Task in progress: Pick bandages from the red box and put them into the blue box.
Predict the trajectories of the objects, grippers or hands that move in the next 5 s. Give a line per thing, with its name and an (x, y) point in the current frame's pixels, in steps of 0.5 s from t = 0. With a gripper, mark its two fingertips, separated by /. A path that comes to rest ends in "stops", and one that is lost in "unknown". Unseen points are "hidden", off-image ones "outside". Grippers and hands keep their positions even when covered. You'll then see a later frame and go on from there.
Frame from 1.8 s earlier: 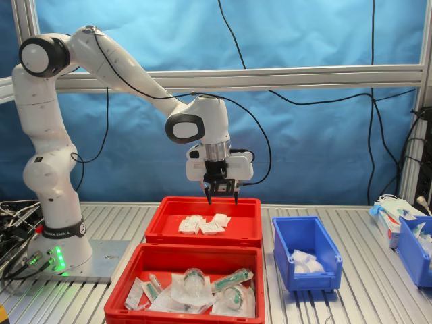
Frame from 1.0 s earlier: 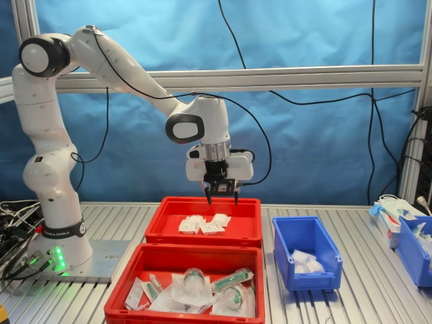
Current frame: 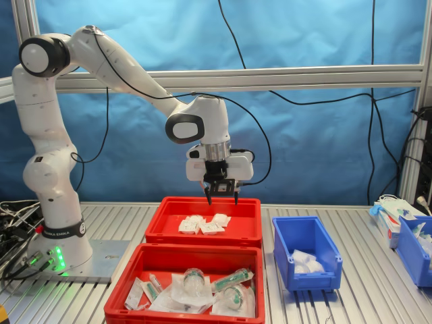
gripper: (211, 201)/(236, 201) (211, 201)/(236, 201) (211, 201)/(236, 201) (211, 200)/(236, 200) (211, 196)/(236, 195) (213, 196)/(236, 193) (208, 200)/(230, 199) (210, 203)/(232, 202) (211, 207)/(233, 207) (211, 213)/(233, 212) (212, 215)/(234, 214)

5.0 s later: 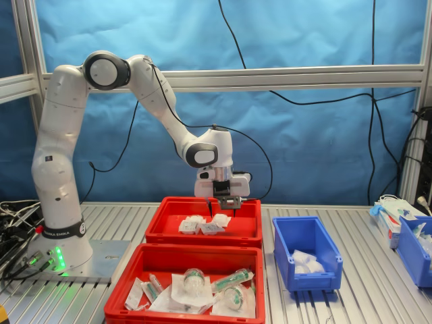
gripper: (212, 215)/(234, 214) (213, 215)/(235, 214) (212, 217)/(233, 216) (211, 216)/(231, 215) (210, 215)/(231, 214) (212, 214)/(233, 213) (210, 220)/(230, 219) (210, 222)/(230, 220) (212, 221)/(229, 220) (216, 220)/(226, 220) (221, 222)/(225, 222)

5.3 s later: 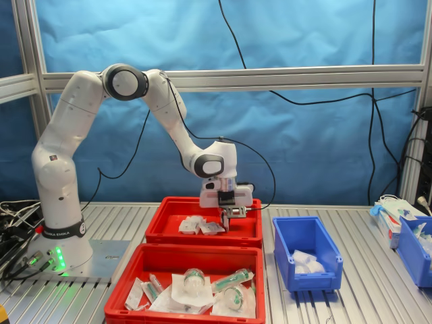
white wrapped bandage: (225, 221) (234, 211) (242, 202) (253, 189) (272, 173) (294, 160) (306, 171) (306, 177) (305, 182) (308, 213) (313, 249)
gripper: (224, 224)/(227, 224) (225, 231)/(229, 231) (237, 216)/(241, 216) (252, 189)/(256, 189) (273, 173)/(277, 172) (295, 161)/(299, 159) (306, 175)/(310, 174) (305, 182)/(309, 180) (304, 186)/(308, 185) stops

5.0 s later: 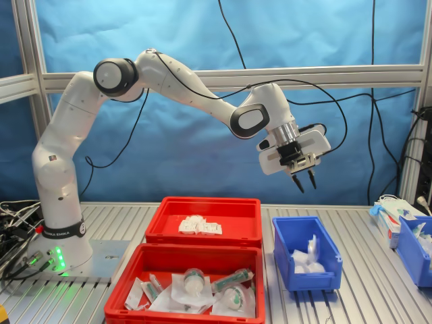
white wrapped bandage: (313, 249) (297, 249) stops
gripper: (302, 187)/(310, 184) (296, 189)/(317, 182) (294, 190)/(319, 181) (283, 195)/(309, 190) (261, 185)/(287, 185) (243, 183)/(270, 184) (226, 182)/(253, 183) (221, 178)/(248, 179) stops

